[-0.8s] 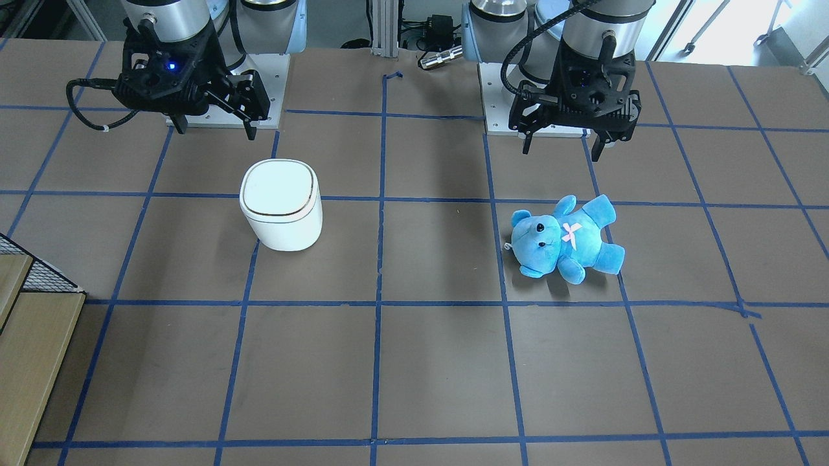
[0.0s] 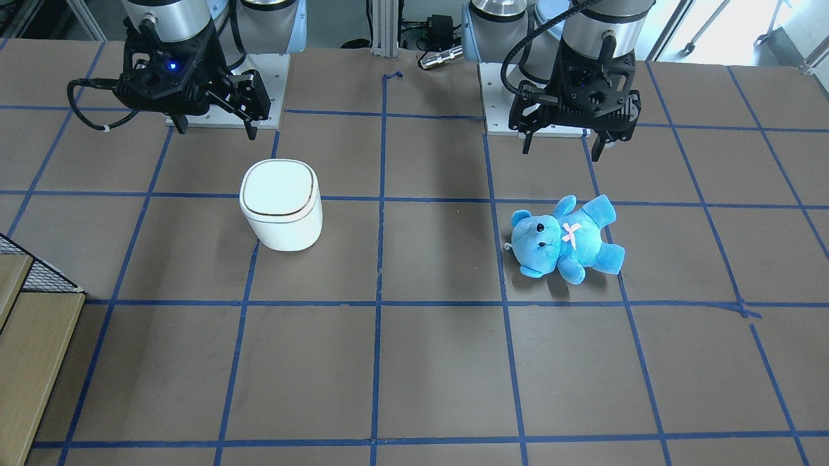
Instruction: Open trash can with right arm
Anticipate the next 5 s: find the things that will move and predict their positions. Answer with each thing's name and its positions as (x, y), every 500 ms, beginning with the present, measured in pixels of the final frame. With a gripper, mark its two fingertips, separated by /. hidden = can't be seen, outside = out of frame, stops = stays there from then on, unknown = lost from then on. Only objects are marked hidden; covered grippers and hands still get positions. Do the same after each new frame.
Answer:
robot's right gripper: (250, 136)/(187, 129) (250, 135)/(187, 128) (250, 135)/(187, 128) (250, 136)/(187, 129) (249, 136)/(186, 129) (248, 137)/(185, 129) (248, 137)/(185, 129) (248, 137)/(185, 129) (248, 138)/(185, 130) (247, 138)/(186, 131) (233, 148)/(219, 147)

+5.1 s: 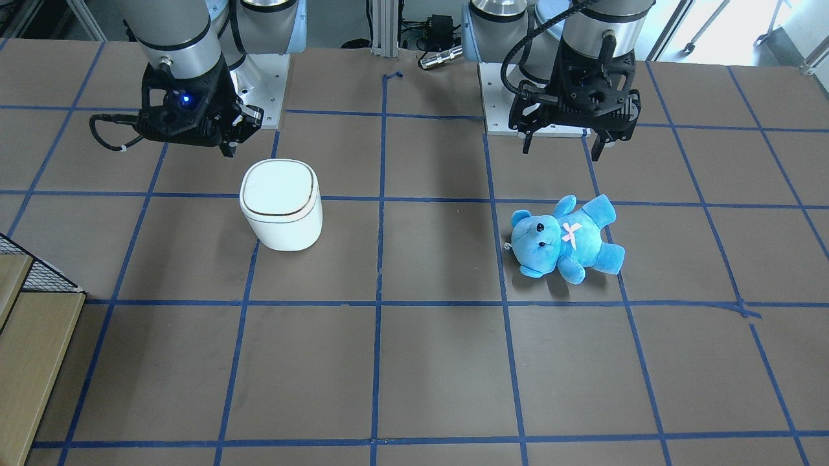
white trash can lid: (277, 186) (277, 186) (277, 186) (277, 186) (277, 186) (277, 186) (277, 186) (278, 185) (285, 177) (290, 171) (290, 171)
robot's right gripper: (232, 151)/(225, 150) (237, 166)/(237, 166) (240, 181)/(240, 181) (243, 186)/(243, 186) (244, 185)/(244, 185) (250, 186)/(250, 186) (251, 187)/(251, 187) (251, 187)/(251, 187) (245, 179)/(245, 179) (233, 161)/(230, 161) (237, 146)/(185, 140)

